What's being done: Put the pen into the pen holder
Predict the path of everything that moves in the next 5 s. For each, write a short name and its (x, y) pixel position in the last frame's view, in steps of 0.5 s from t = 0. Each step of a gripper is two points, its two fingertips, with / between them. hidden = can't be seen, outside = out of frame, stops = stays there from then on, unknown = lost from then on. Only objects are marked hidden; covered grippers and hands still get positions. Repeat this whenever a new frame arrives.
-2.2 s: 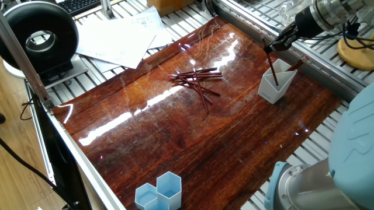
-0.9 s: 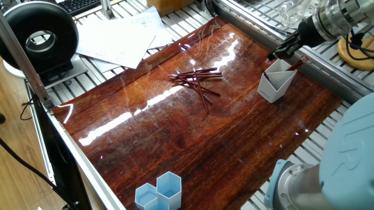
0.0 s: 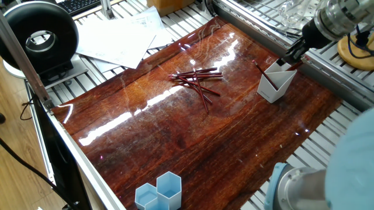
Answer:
gripper: (277, 64)/(279, 61) (289, 67)/(289, 67) (304, 80)/(304, 80) (315, 84)/(315, 84) (291, 88)/(291, 88) (278, 87)/(279, 87) (279, 85)/(279, 85) (269, 83)/(270, 83) (263, 79)/(264, 79) (262, 78)/(262, 78) (255, 81)/(255, 80)

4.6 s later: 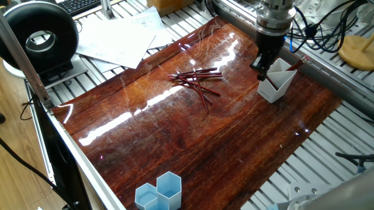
gripper: (261, 79)/(262, 78) (252, 81)/(252, 80) (222, 72)/(222, 72) (215, 60)/(215, 60) (215, 60)/(215, 60) (198, 55)/(198, 55) (177, 52)/(183, 52) (173, 58)/(191, 58) (177, 61)/(200, 59) (179, 64)/(201, 63) (178, 66)/(199, 65)

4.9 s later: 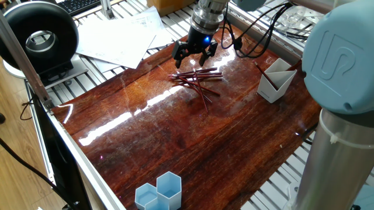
gripper: (178, 66)/(199, 65) (183, 66)/(202, 66) (182, 69)/(200, 69) (183, 71)/(201, 72) (188, 75)/(206, 74) (189, 78)/(204, 77) (191, 81)/(205, 80) (193, 81)/(203, 80) (194, 81)/(203, 80) stops

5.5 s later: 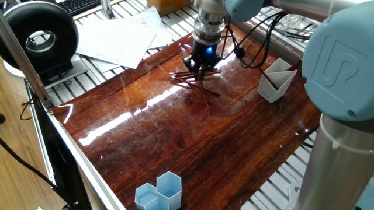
dark red pencil: (203, 92) (203, 92) (212, 81) (220, 76) (215, 78) (208, 75) (207, 67) (228, 49) (234, 40) (230, 36) (231, 27)
gripper: (195, 78)/(200, 78) (198, 77)/(198, 77) (202, 67)/(203, 67) (207, 65)/(207, 65) (200, 70)/(200, 70) (190, 66)/(191, 66) (193, 56)/(193, 56) (211, 41)/(211, 40) (216, 34)/(216, 34) (212, 30)/(212, 30) (211, 23)/(211, 23)

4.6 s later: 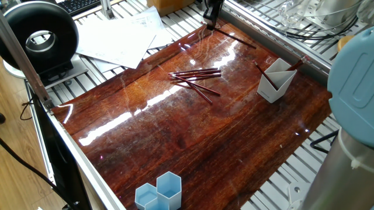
dark red pencil: (229, 36) (232, 25) (234, 20) (234, 17) (229, 17) (226, 21) (230, 24) (230, 24) (230, 24) (239, 23) (252, 25)
gripper: (211, 29)/(211, 28) (213, 18)/(214, 18) (218, 7)/(218, 6) (217, 4)/(217, 4) (211, 0)/outside (212, 5)/(212, 4) (215, 10)/(215, 10) (214, 12)/(214, 11) (212, 10)/(212, 9) (224, 5)/(224, 5) (240, 11)/(240, 10)

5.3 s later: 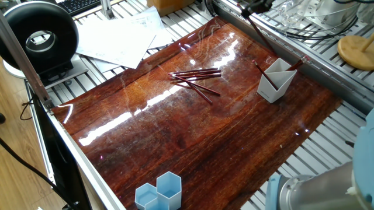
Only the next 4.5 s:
dark red pencil: (258, 30) (265, 34) (269, 37) (271, 43) (273, 49) (272, 50) (272, 52) (271, 53) (270, 54) (268, 55)
gripper: (244, 15)/(244, 15) (253, 21)/(253, 21) (256, 22)/(256, 22) (259, 28)/(259, 28) (261, 34)/(261, 34) (261, 36)/(261, 36) (260, 37)/(260, 36) (260, 37)/(261, 37) (258, 35)/(258, 35) (257, 37)/(257, 37)

